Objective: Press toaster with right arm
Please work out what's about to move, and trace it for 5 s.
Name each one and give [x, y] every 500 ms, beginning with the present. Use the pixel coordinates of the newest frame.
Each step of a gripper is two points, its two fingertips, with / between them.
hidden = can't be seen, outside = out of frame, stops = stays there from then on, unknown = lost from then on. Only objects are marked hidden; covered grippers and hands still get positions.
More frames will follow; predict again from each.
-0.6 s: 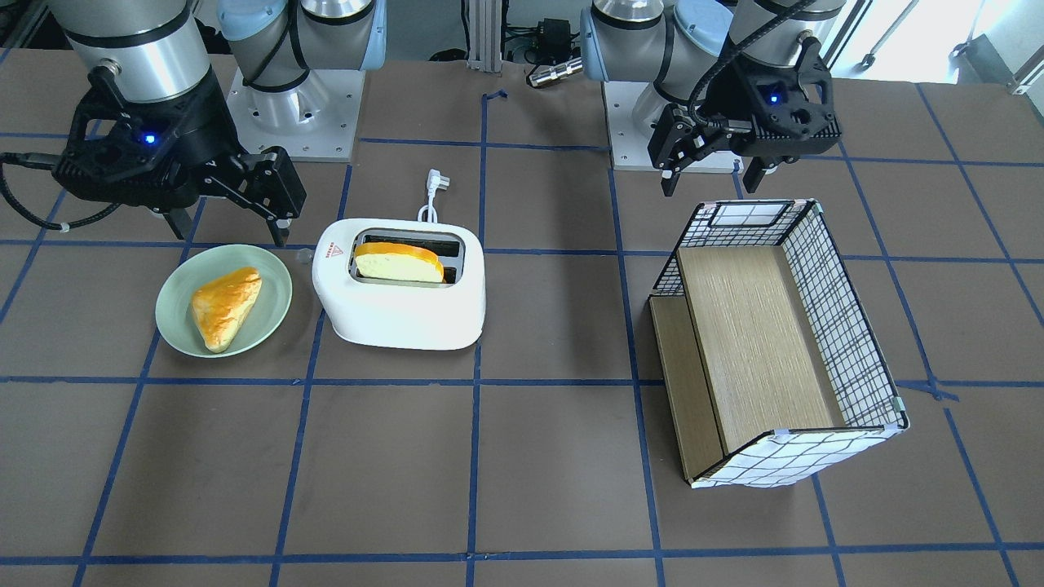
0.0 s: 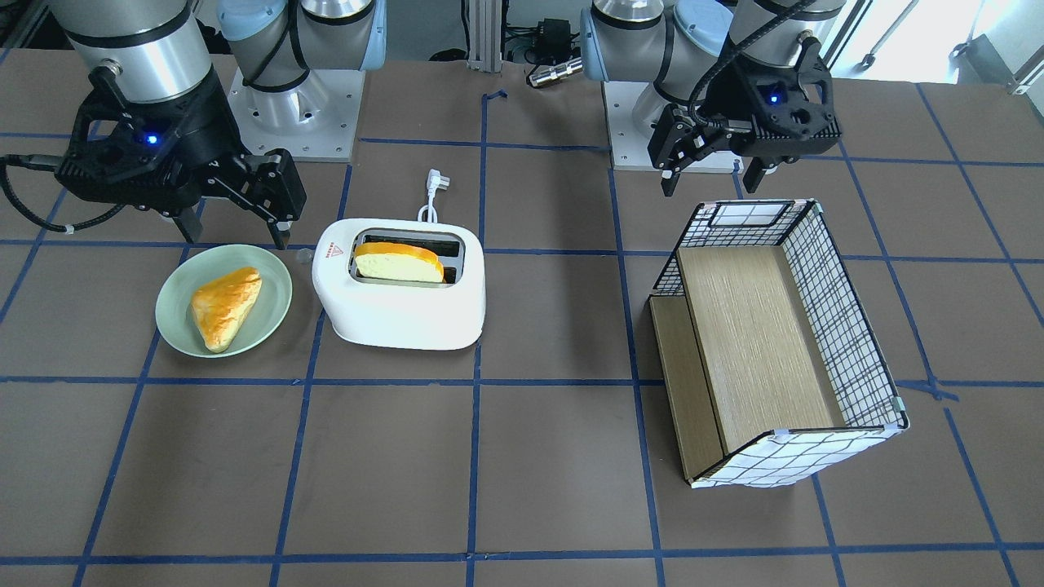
robot's right gripper: [284, 246]/[199, 238] [254, 242]/[245, 241] [265, 245]/[265, 245] [294, 246]/[294, 246] [303, 252]/[303, 252] [305, 258]/[305, 258] [312, 262]/[311, 262] [313, 263]/[313, 263] [314, 267]/[314, 267] stops

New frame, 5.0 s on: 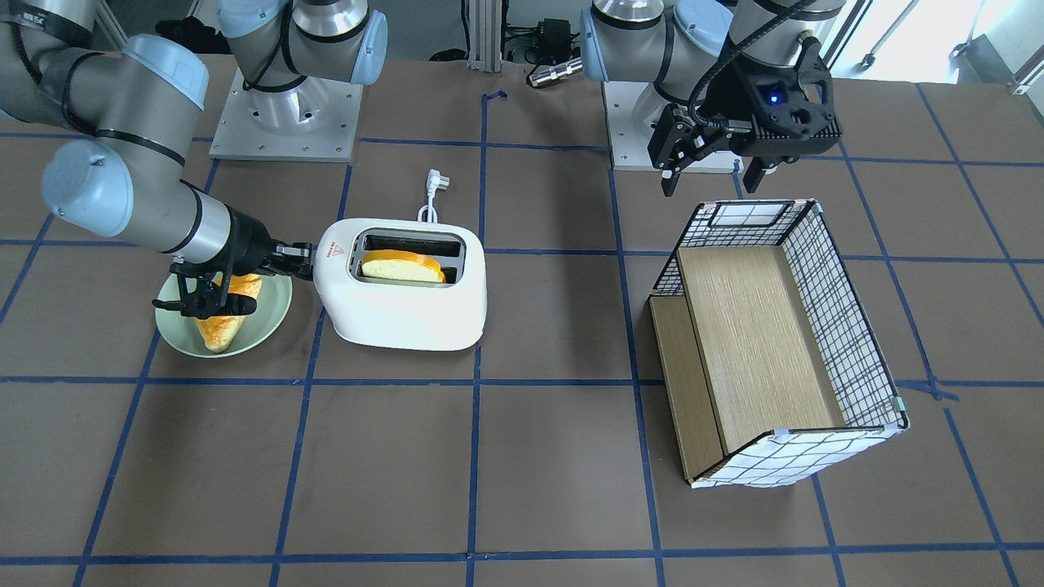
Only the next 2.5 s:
robot's right gripper: [311, 273]/[311, 273] [305, 273]/[304, 273] [230, 276]/[220, 276] [211, 271]/[131, 265] [277, 260]/[183, 252] [312, 247]/[220, 239]

